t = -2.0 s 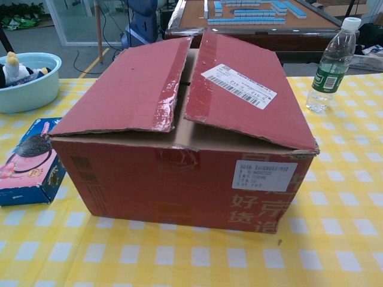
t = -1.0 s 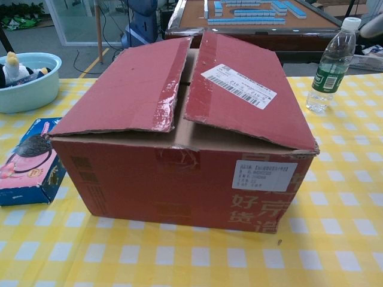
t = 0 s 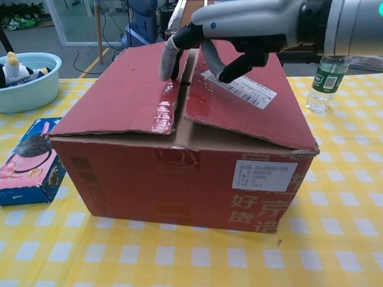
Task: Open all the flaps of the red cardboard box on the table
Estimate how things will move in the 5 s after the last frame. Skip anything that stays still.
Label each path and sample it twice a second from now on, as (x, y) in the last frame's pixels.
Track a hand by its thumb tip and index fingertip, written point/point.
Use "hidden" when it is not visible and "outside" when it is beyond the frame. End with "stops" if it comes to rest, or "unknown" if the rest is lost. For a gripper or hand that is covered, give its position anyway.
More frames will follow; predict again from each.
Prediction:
left robot hand: outside outside outside outside outside outside outside (136, 45)/(179, 55) (160, 55)/(190, 74) (170, 66)/(185, 92) (168, 45)/(174, 76)
right robot hand: (205, 41)/(164, 79) (217, 23)/(183, 68) (224, 7)/(190, 55) outside outside outside outside outside outside outside outside

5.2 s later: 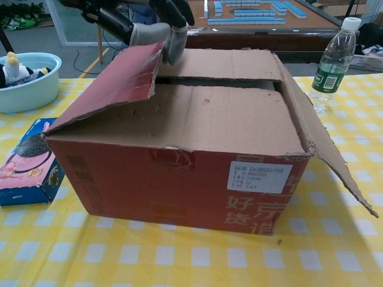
left robot hand: (169, 29)/(172, 63) (128, 1)/(133, 26) (96, 0)/(105, 7) outside (36, 8)/(25, 12) (16, 7)/(7, 13) outside outside outside outside outside
right robot hand: outside outside outside outside outside outside (348, 66)/(305, 29) (286, 81)/(247, 36) (259, 78)/(225, 31) (253, 39)/(225, 7) (262, 1)/(242, 0)

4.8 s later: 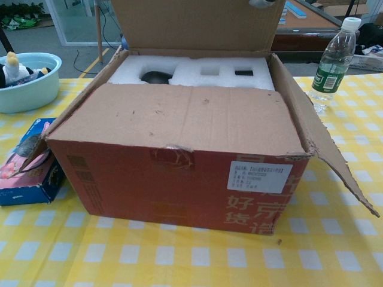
right robot hand: (251, 3)/(230, 0) (267, 1)/(248, 0) outside (304, 25)/(267, 62) (295, 43)/(262, 76) (285, 62)/(257, 93) (297, 51)/(263, 83) (332, 12)/(274, 41) (317, 0)/(268, 6) outside outside

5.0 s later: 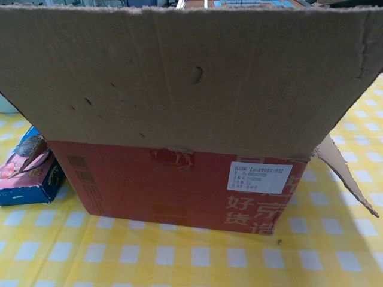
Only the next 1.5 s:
right robot hand: outside (327, 1)/(283, 8) (356, 3)/(309, 27) outside

